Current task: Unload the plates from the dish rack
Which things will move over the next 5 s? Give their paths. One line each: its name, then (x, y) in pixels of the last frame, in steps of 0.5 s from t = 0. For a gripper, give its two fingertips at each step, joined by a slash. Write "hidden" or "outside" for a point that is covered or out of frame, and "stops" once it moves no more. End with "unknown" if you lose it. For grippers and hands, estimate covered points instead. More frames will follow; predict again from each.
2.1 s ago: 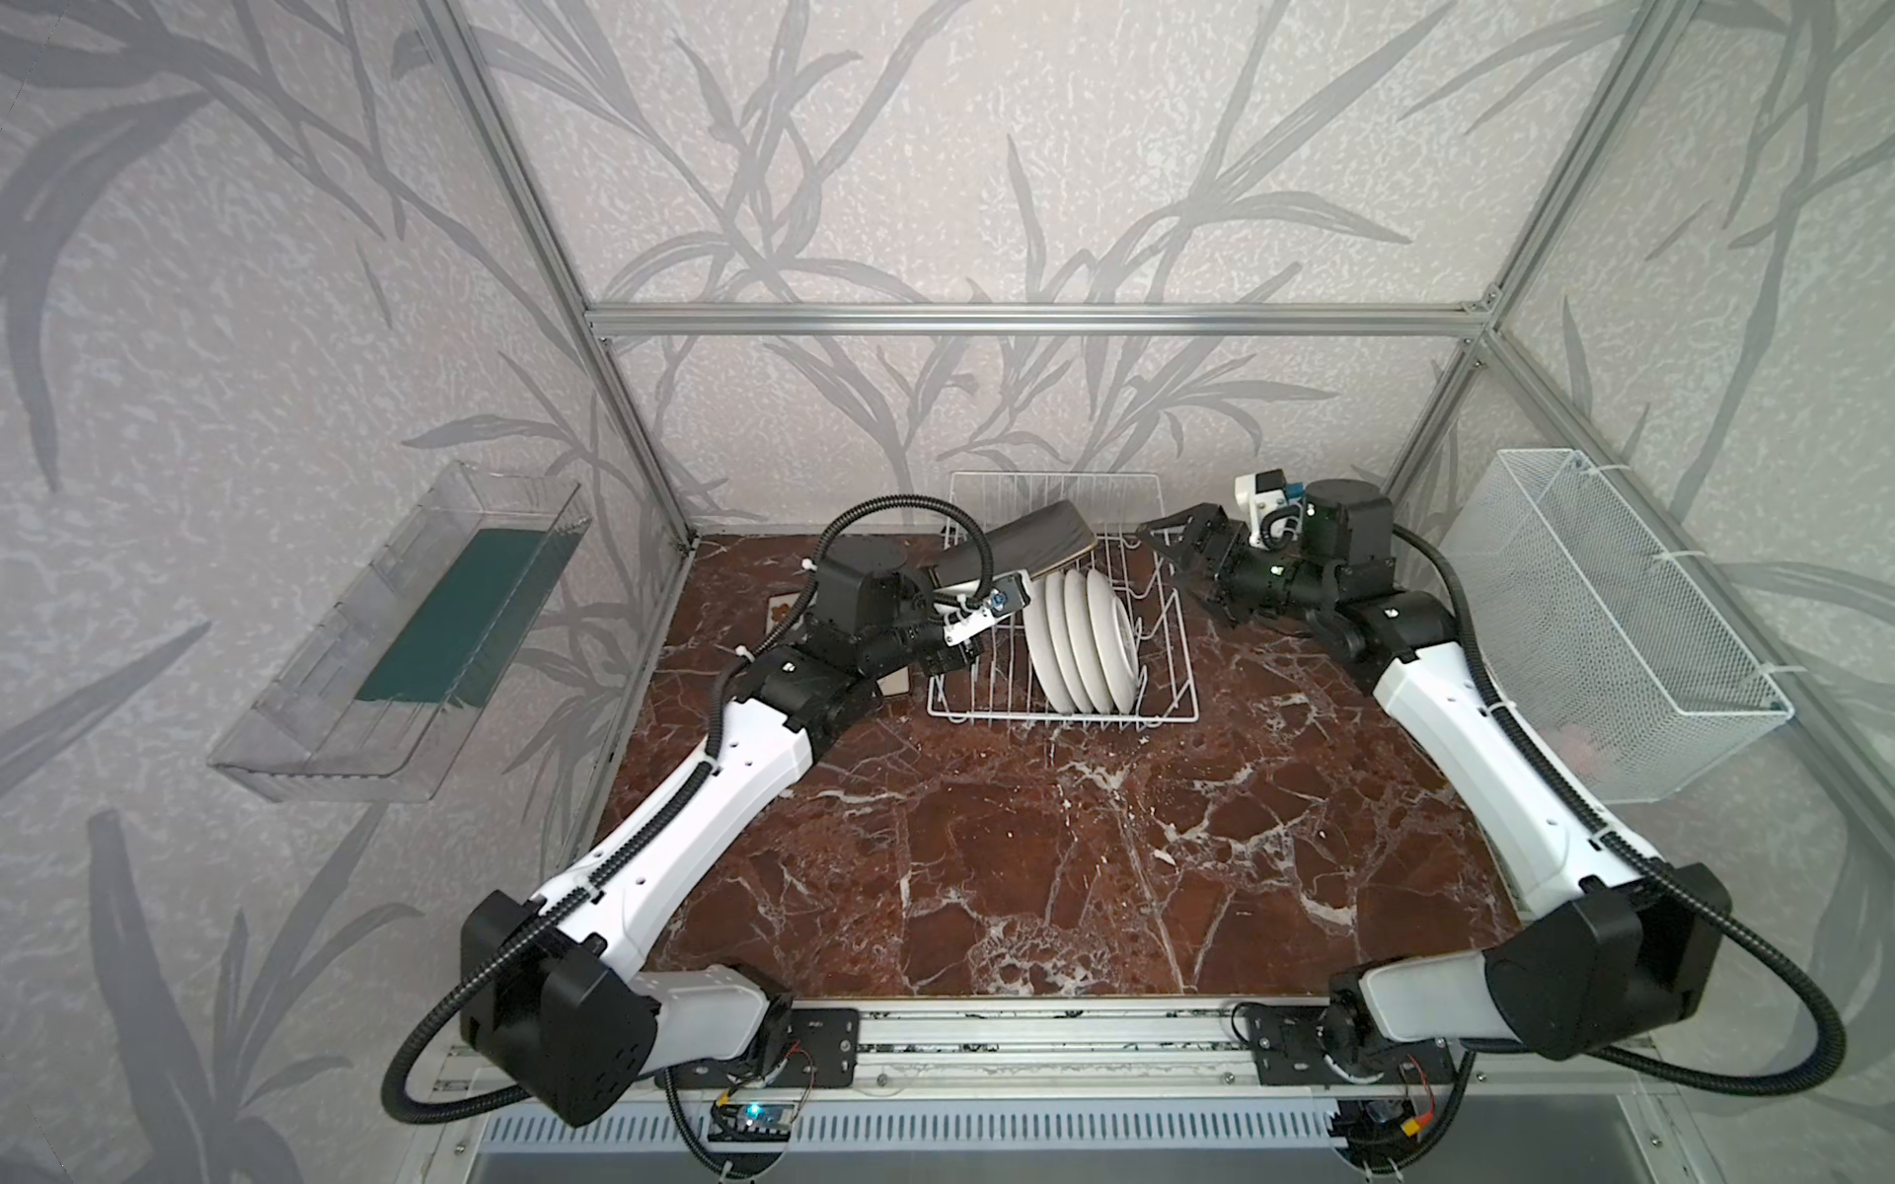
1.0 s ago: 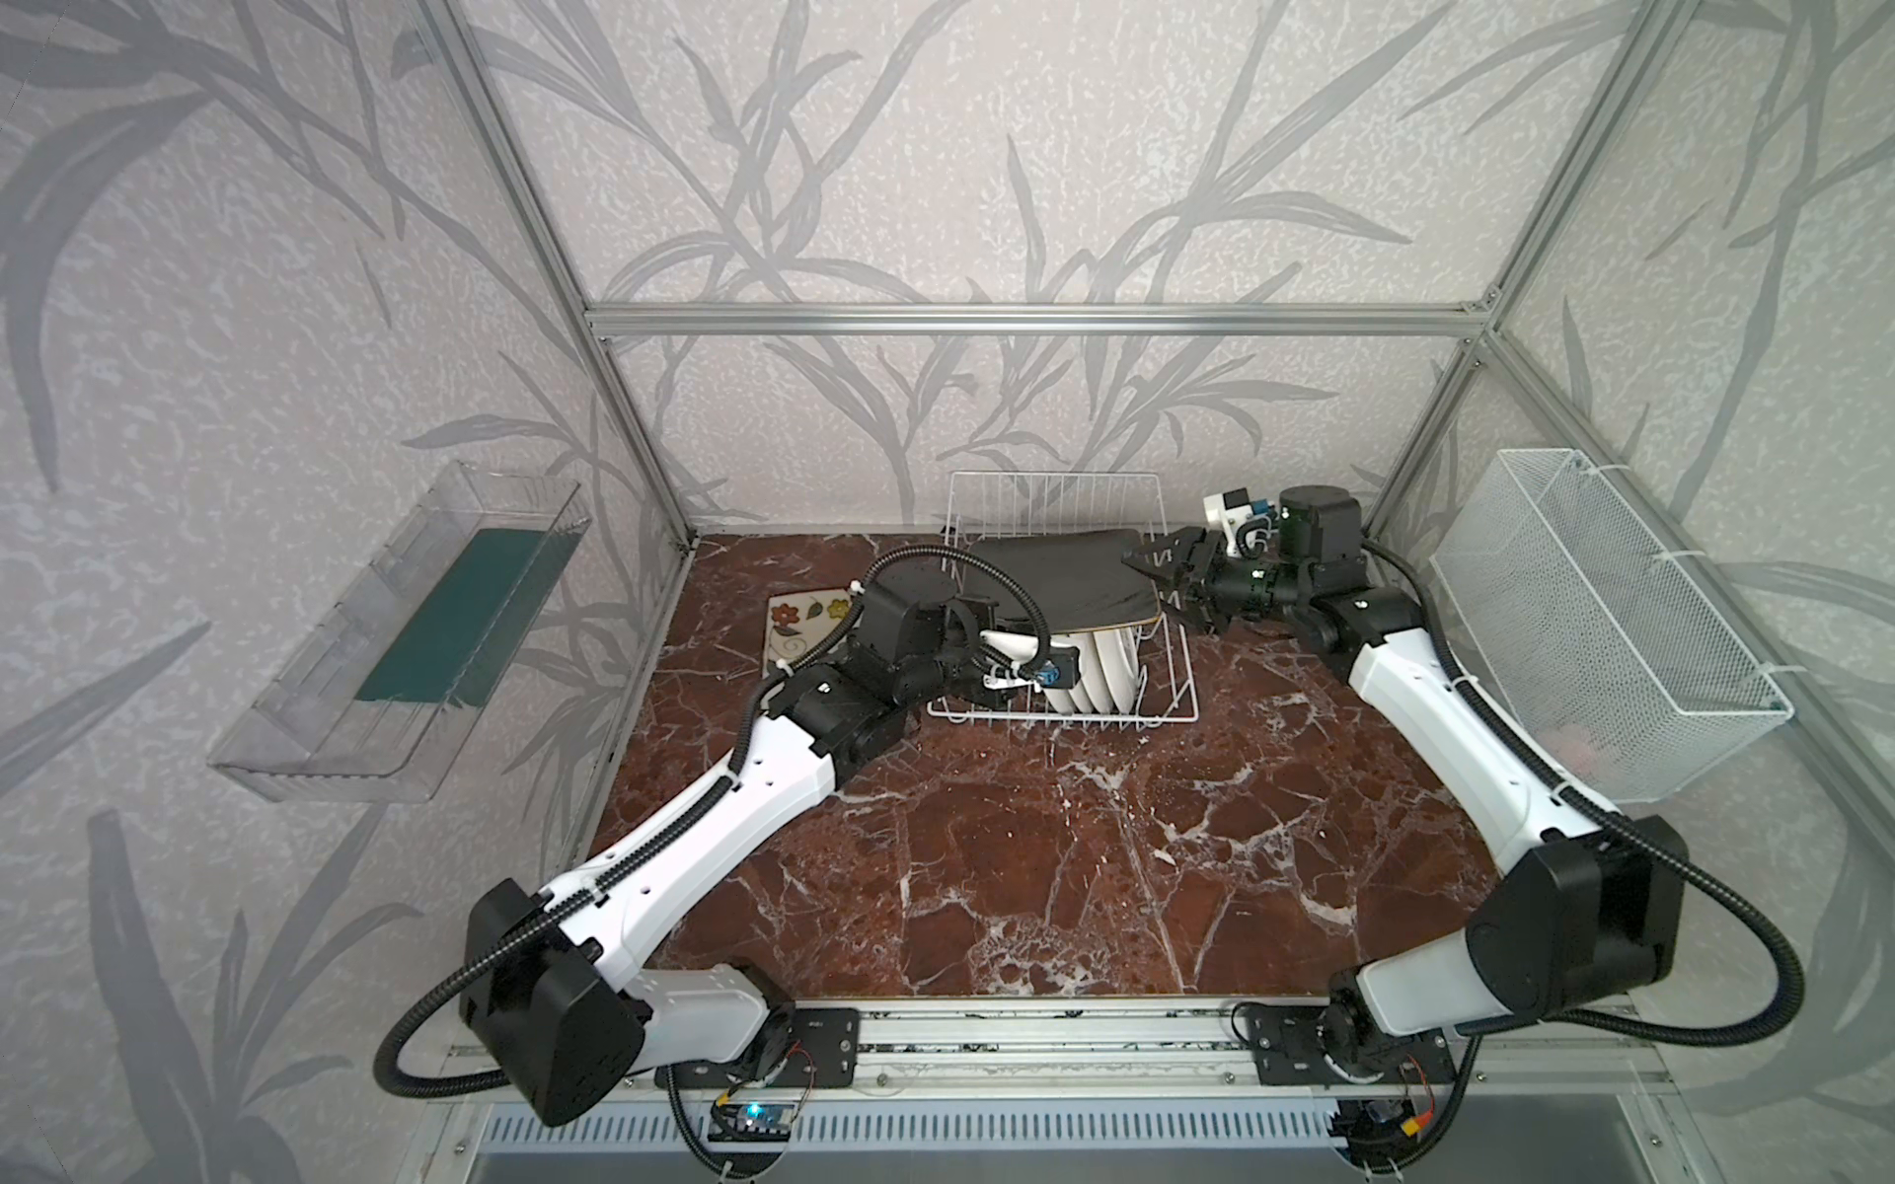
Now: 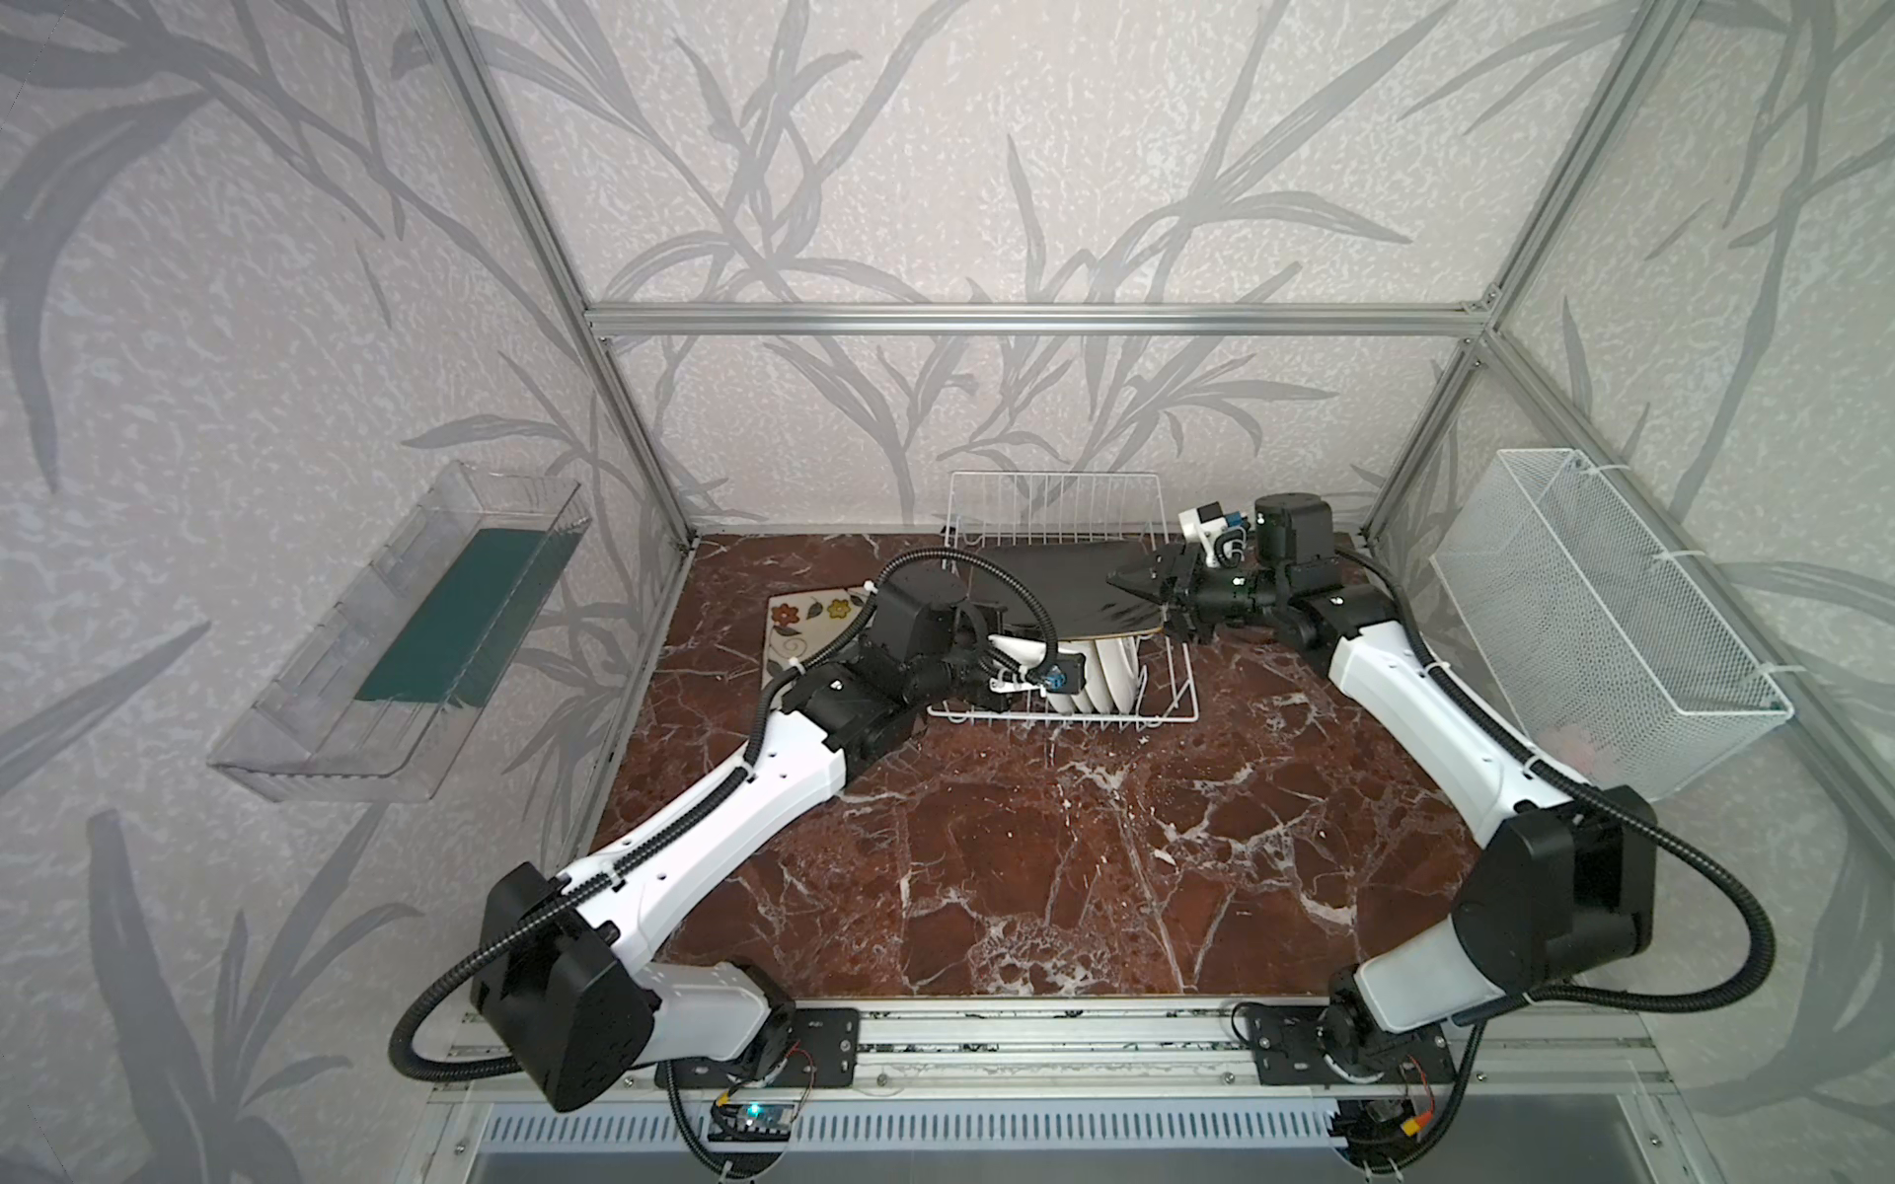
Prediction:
black square plate: (1063, 589) (1063, 586) (1063, 581) (1068, 571) (1085, 571) (1086, 566) (1081, 561) (1077, 557) stops
robot's left gripper: (1047, 631)/(1047, 636) (1048, 630)/(1049, 635) (1048, 607)/(1050, 639) (1032, 555)/(1056, 638) (928, 505)/(997, 566) (956, 531)/(1010, 546) (1000, 562)/(1035, 560) (1019, 583)/(1047, 576) (1030, 586)/(1040, 582) stops
robot's right gripper: (1106, 578)/(1120, 604) (1106, 589)/(1112, 601) (1109, 585)/(1112, 592) (1112, 574)/(1115, 582) (1138, 576)/(1141, 583) (1136, 573)/(1138, 579) (1135, 562)/(1137, 568) stops

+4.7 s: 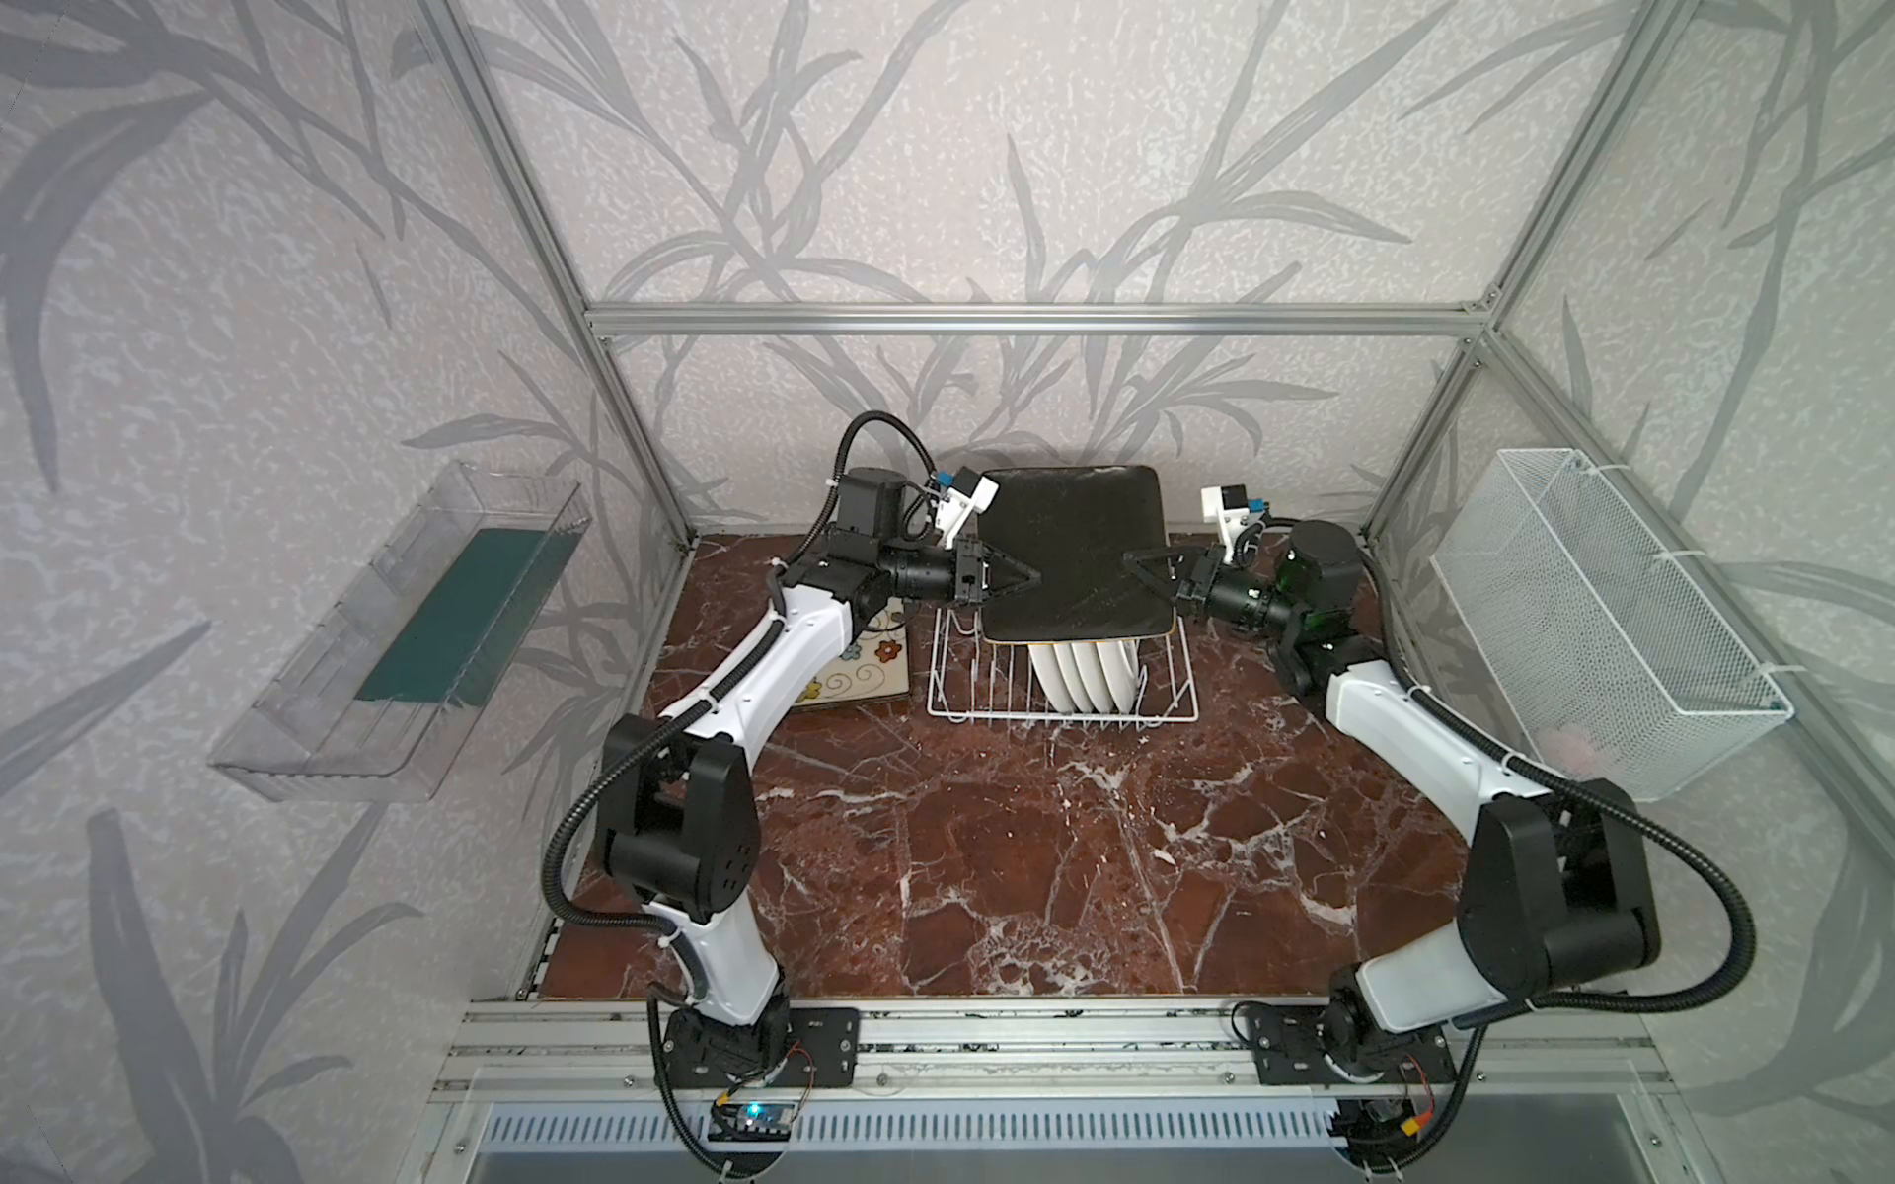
black square plate: (1075, 554) (1069, 545) (1022, 530) (953, 556) (885, 581) (835, 587) (832, 604) (834, 611) stops
robot's left gripper: (1035, 582)/(1041, 580) (1027, 574)/(1034, 570) (979, 560)/(986, 555) (893, 559)/(904, 557) (842, 599)/(856, 598) (793, 602)/(809, 603) (793, 614)/(807, 613) (799, 625)/(811, 623) stops
robot's right gripper: (1121, 559)/(1122, 563) (1119, 554)/(1123, 564) (1119, 560)/(1140, 576) (1120, 594)/(1153, 589) (1101, 632)/(1142, 596) (1103, 639)/(1148, 602) (1100, 642)/(1146, 606) stops

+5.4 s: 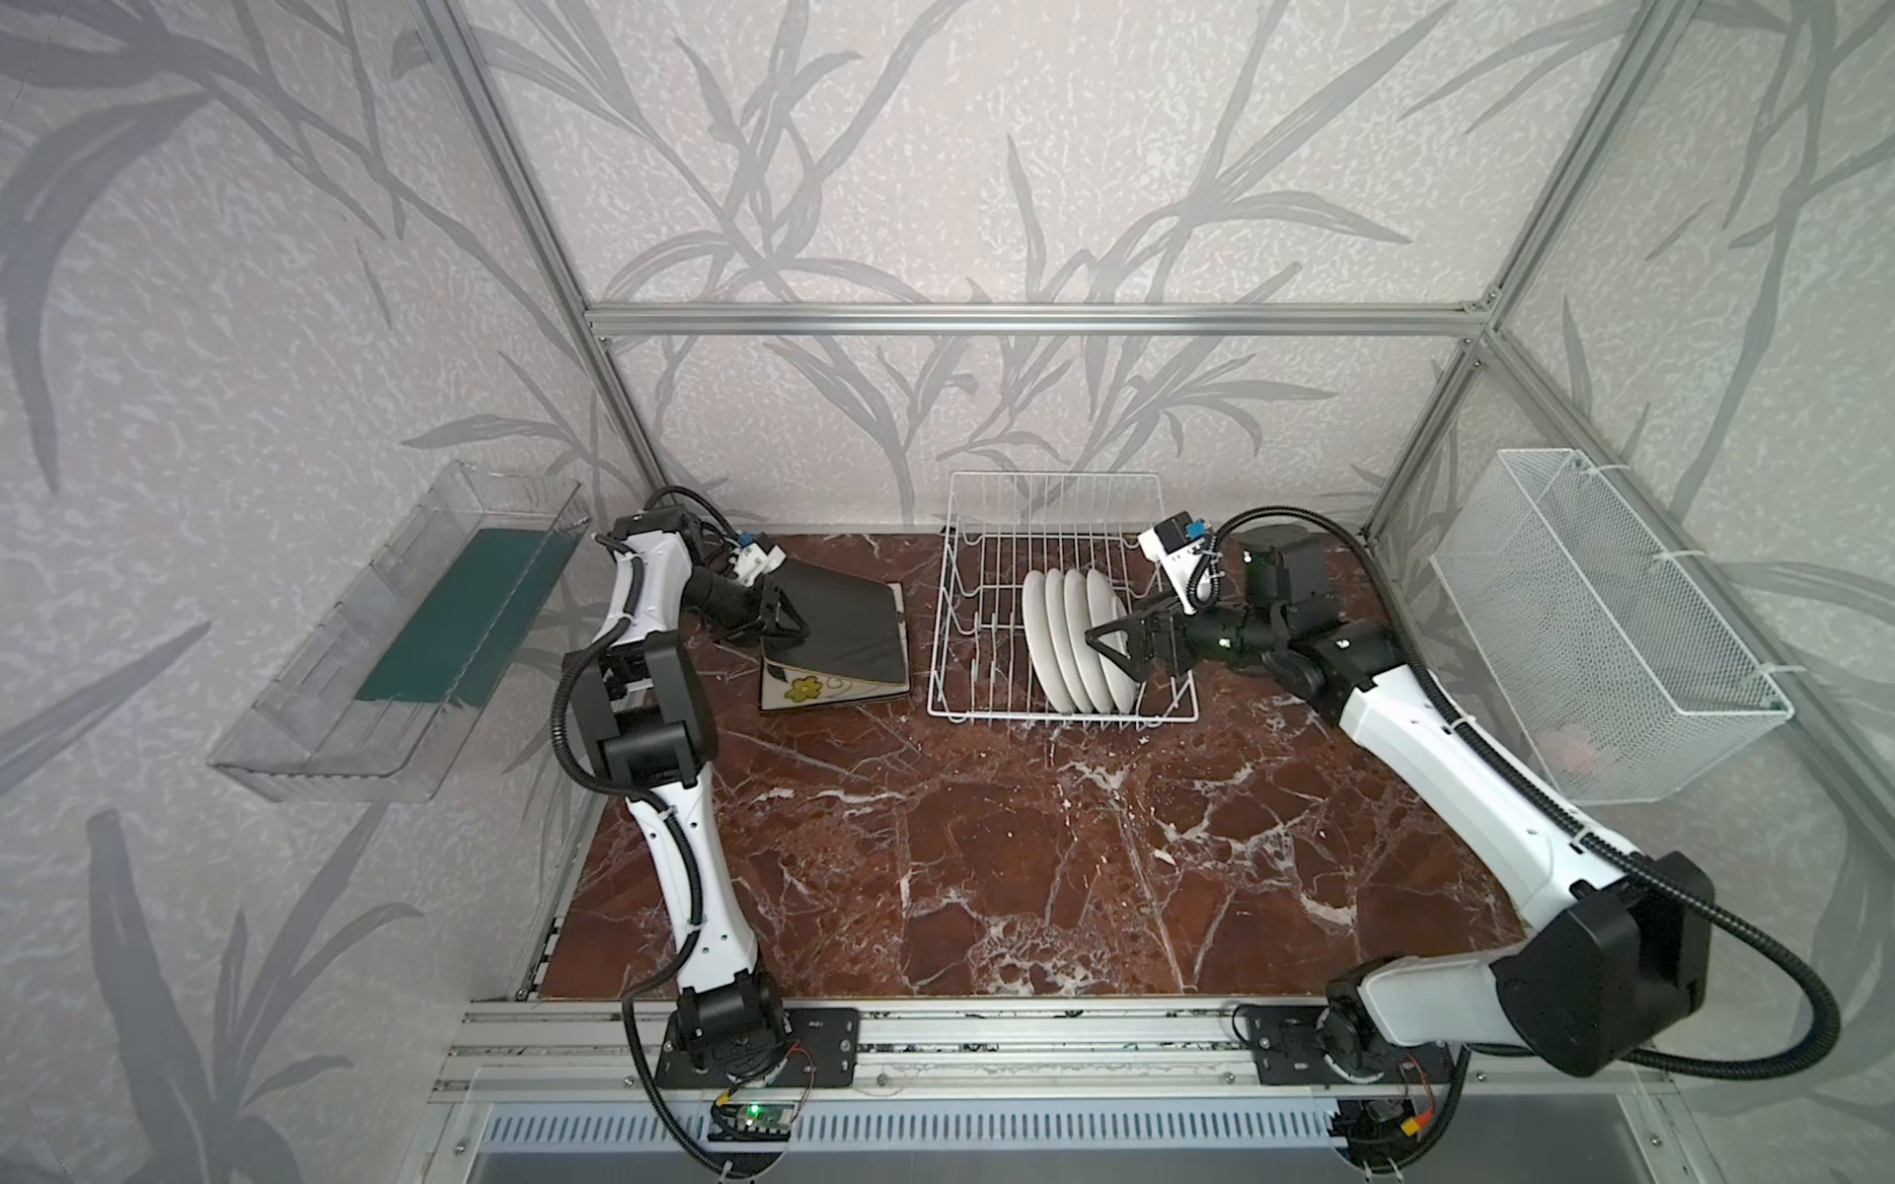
robot's left gripper: (795, 637)/(810, 630) (777, 636)/(799, 628) (762, 639)/(790, 629) (767, 653)/(795, 641) (772, 639)/(805, 625) (822, 603)/(862, 593) (885, 572)/(929, 567) (970, 604)/(1012, 599) (1011, 616)/(1037, 613) (1025, 622)/(1039, 620) (1042, 622)/(1046, 621)
robot's right gripper: (1086, 638)/(1134, 610) (1085, 635)/(1132, 608) (1083, 635)/(1129, 609) (1083, 635)/(1129, 609) (1086, 632)/(1133, 604) (1099, 631)/(1152, 602) (1124, 647)/(1184, 621) (1131, 653)/(1193, 630) (1138, 660)/(1201, 637) stops

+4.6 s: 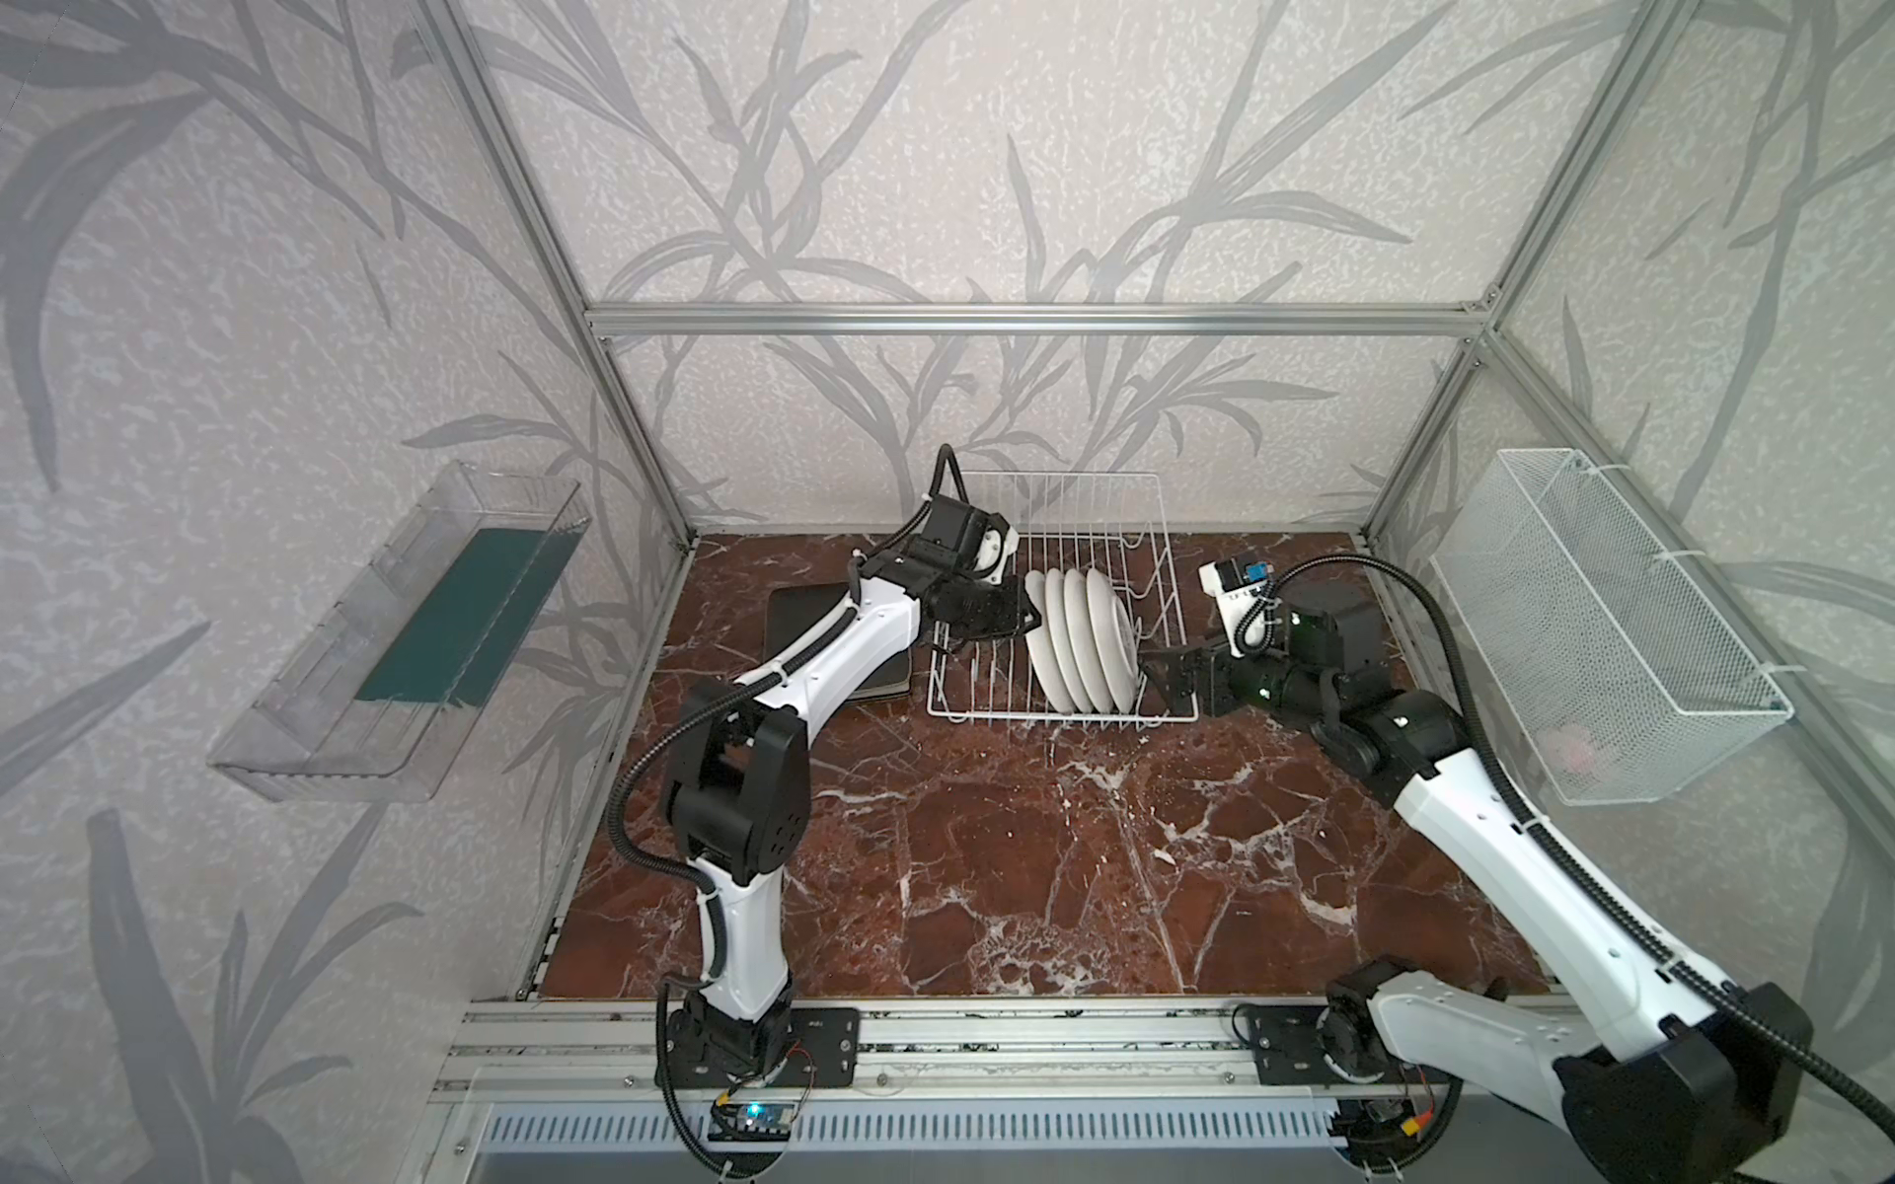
round plate with red characters: (1045, 642) (1051, 639) (1057, 639) (1057, 639) (1057, 638) (1053, 620) (1039, 598) (1019, 586) (1004, 544) (989, 506) (992, 519)
robot's left gripper: (1026, 623)/(1039, 621) (1043, 622)/(1047, 621) (1049, 620)/(1052, 619) (1049, 619)/(1051, 618) (1048, 617)/(1050, 617) (1043, 599)/(1046, 598) (1033, 580)/(1036, 579) (1021, 570)/(1024, 569) (1011, 545)/(1014, 545) (979, 532)/(982, 533) (991, 587)/(992, 590)
robot's right gripper: (1138, 659)/(1202, 637) (1143, 664)/(1207, 642) (1153, 664)/(1219, 641) (1153, 666)/(1219, 643) (1153, 666)/(1220, 644) (1153, 668)/(1219, 645) (1152, 666)/(1219, 644) (1151, 664)/(1217, 642) (1145, 661)/(1209, 641) (1139, 620)/(1199, 609) (1130, 552)/(1182, 558)

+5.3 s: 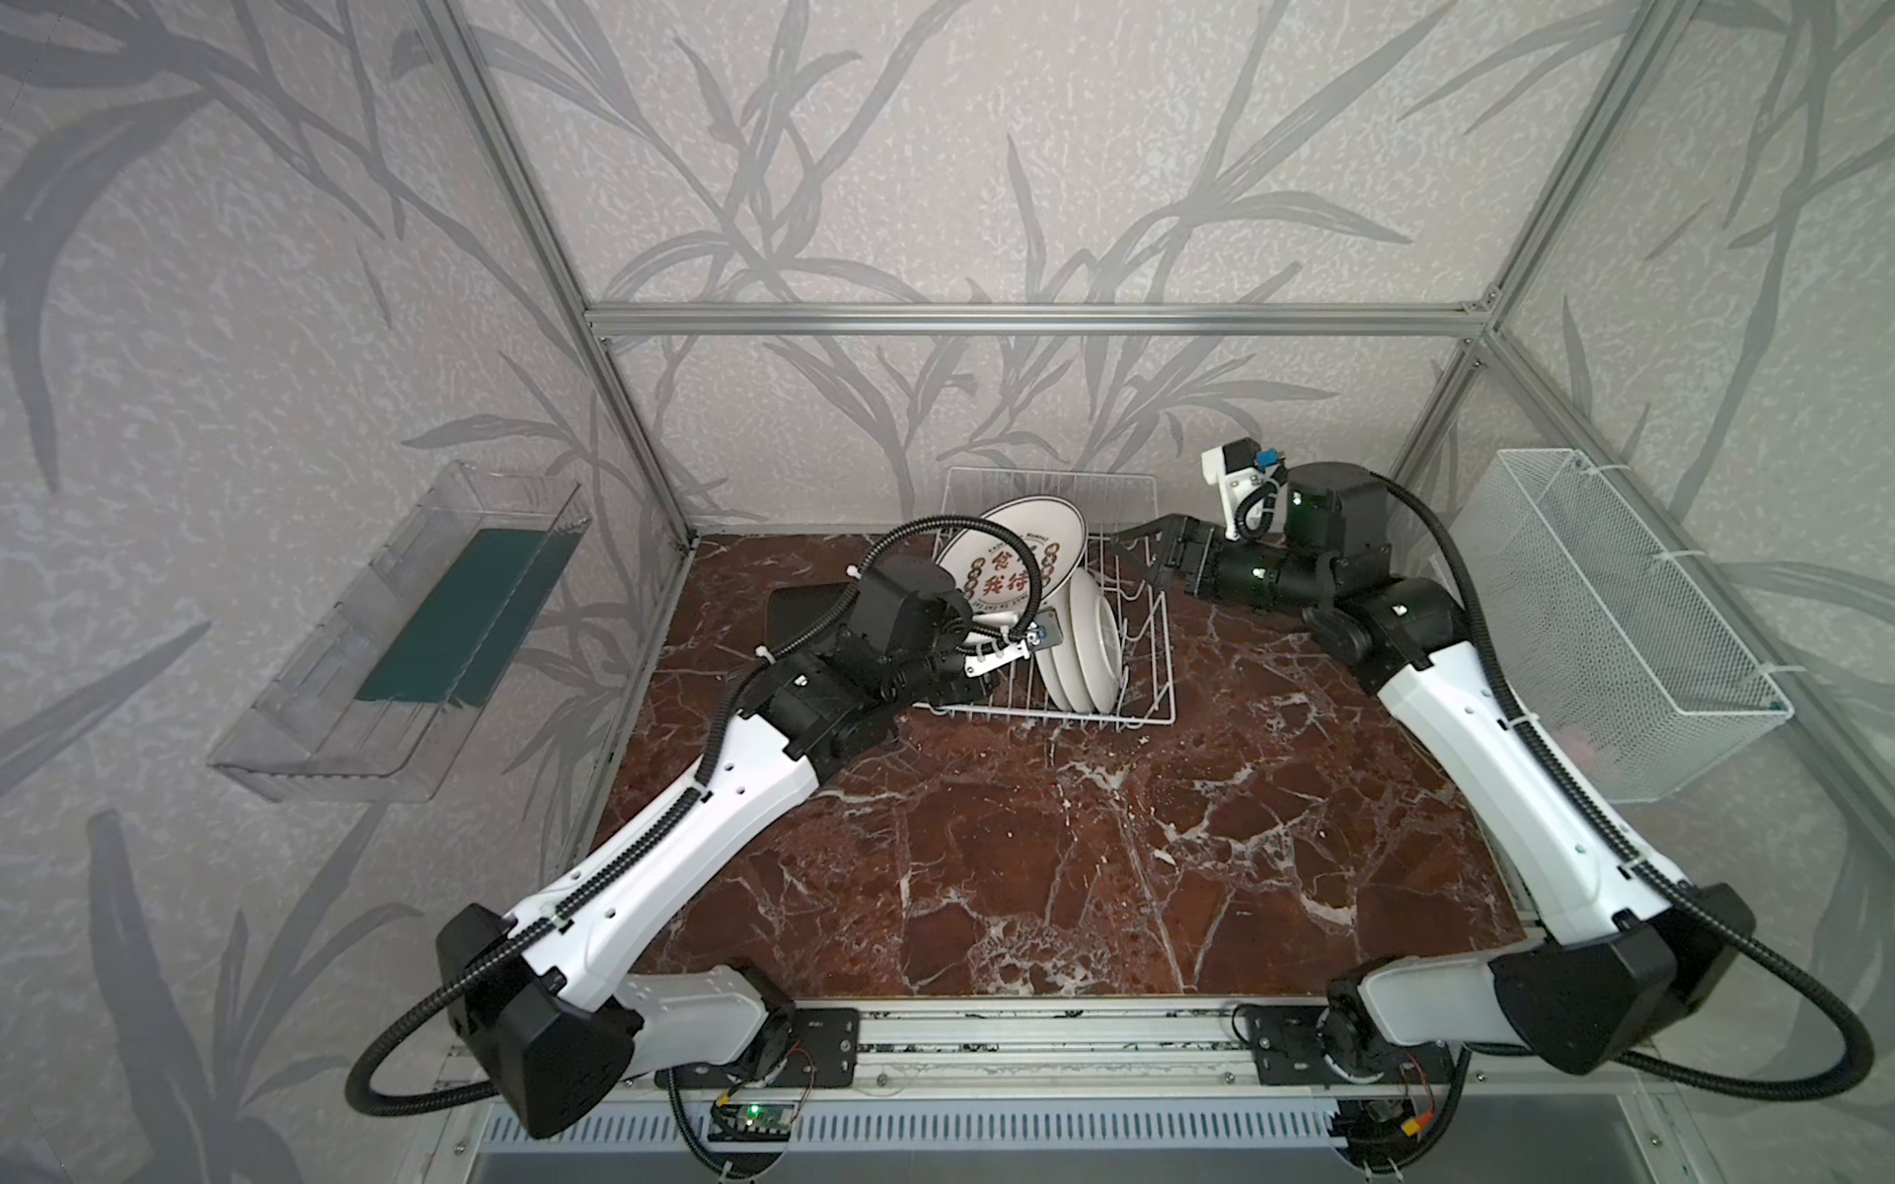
round plate with red characters: (1010, 559) (1035, 572) (1053, 574) (1066, 568) (1076, 570) (1075, 577) (1070, 582) (1069, 583) (1071, 588) (1046, 584) (1018, 687)
robot's left gripper: (998, 624)/(998, 627) (1016, 642)/(1016, 645) (1019, 648)/(1019, 651) (996, 582)/(1024, 652) (923, 524)/(986, 557) (983, 575)/(1023, 585) (1005, 585)/(1026, 590) (1017, 588)/(1021, 588) (1018, 588)/(1020, 587) (992, 587)/(994, 587) (964, 685)/(967, 684)
robot's right gripper: (1113, 541)/(1157, 556) (1093, 564)/(1123, 581) (1096, 579)/(1099, 582) (1123, 573)/(1126, 576) (1143, 569)/(1146, 571) (1135, 580)/(1138, 581) (1127, 583)/(1130, 584) (1127, 584)/(1129, 585) (1126, 588)/(1135, 591) (1130, 599)/(1172, 602) (1163, 631)/(1216, 615)

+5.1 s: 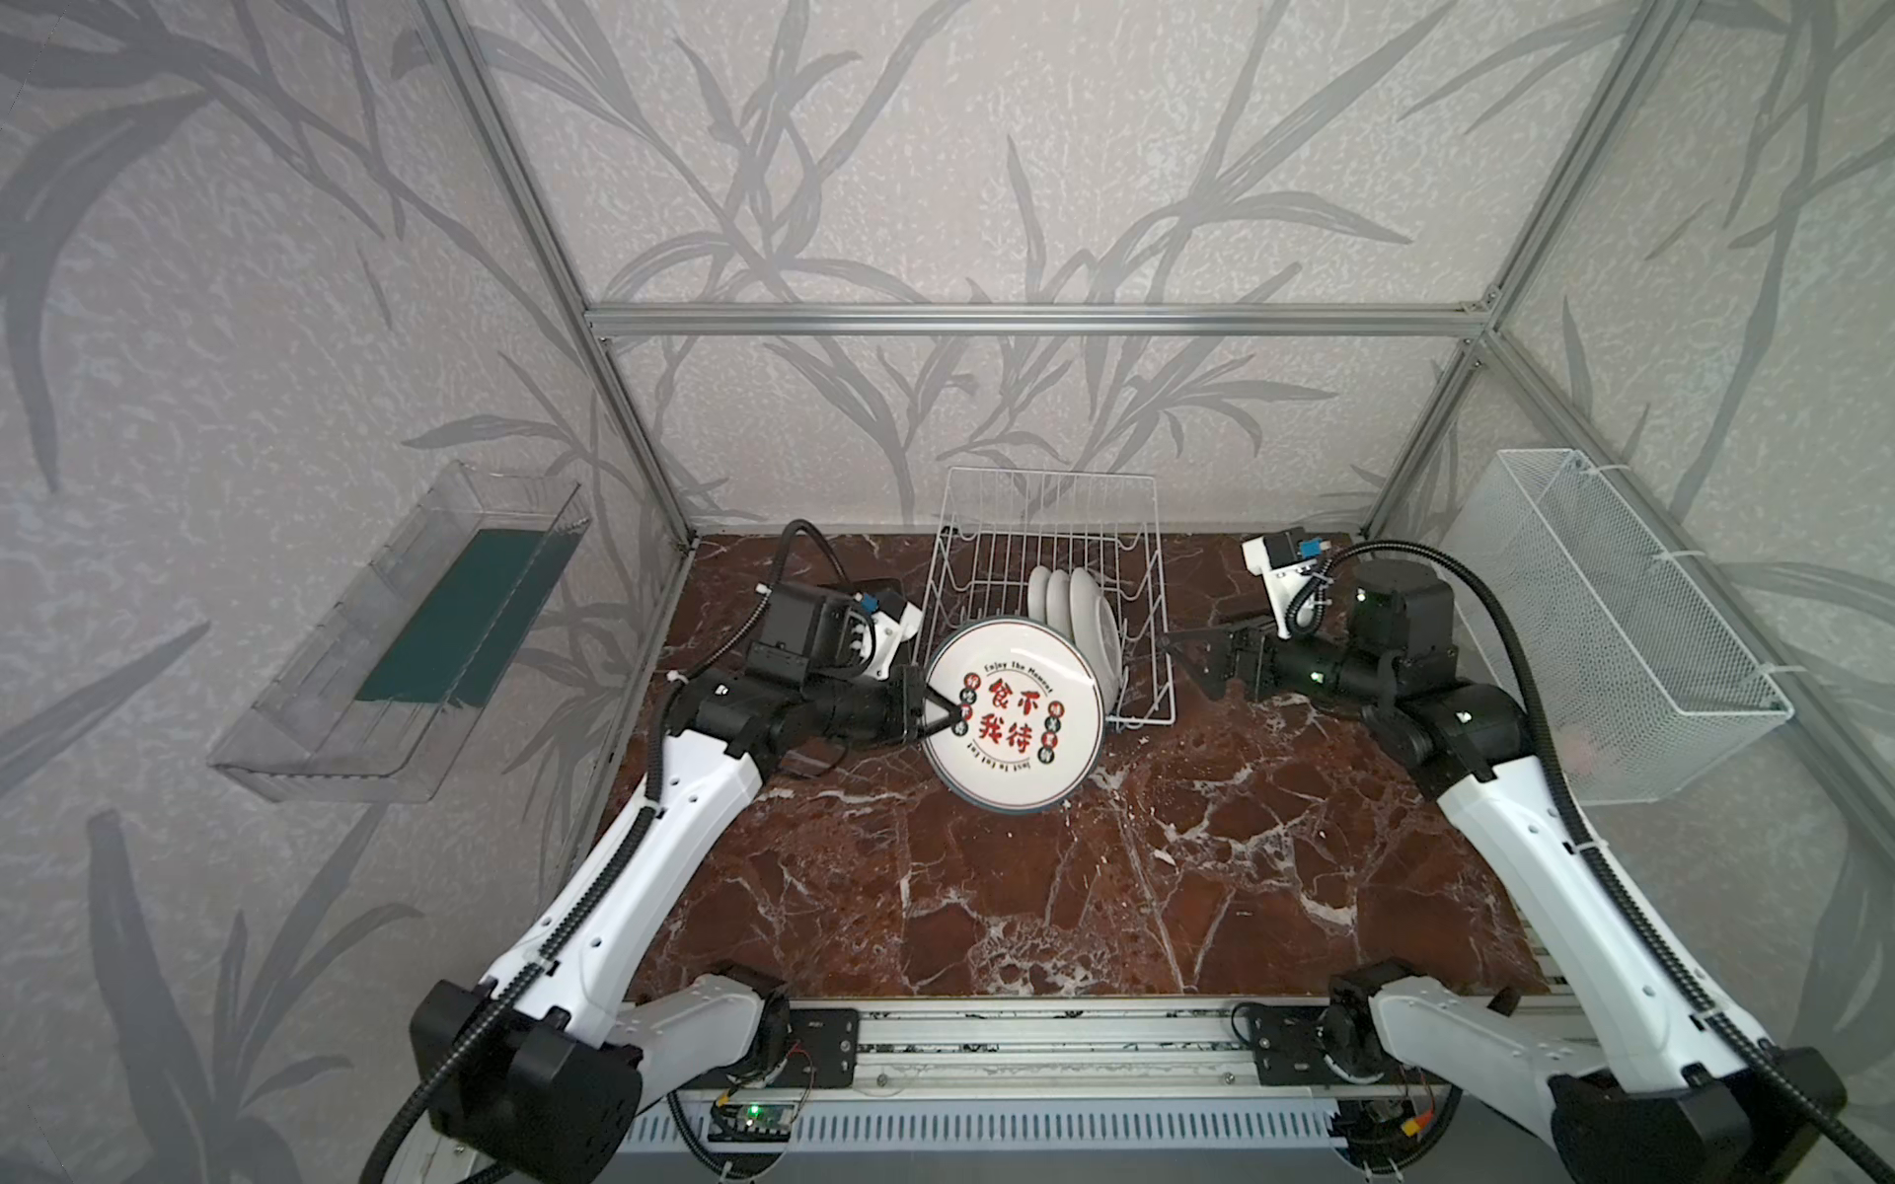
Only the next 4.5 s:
round plate with red characters: (1013, 713) (990, 814) (996, 839) stops
robot's left gripper: (955, 716)/(958, 715) (934, 834)/(938, 832) (947, 843)/(950, 841) (947, 852)/(961, 845) (933, 856)/(968, 842) (920, 808)/(966, 799) (888, 708)/(945, 709) (909, 685)/(961, 688) (934, 683)/(981, 683) (977, 661)/(1016, 656)

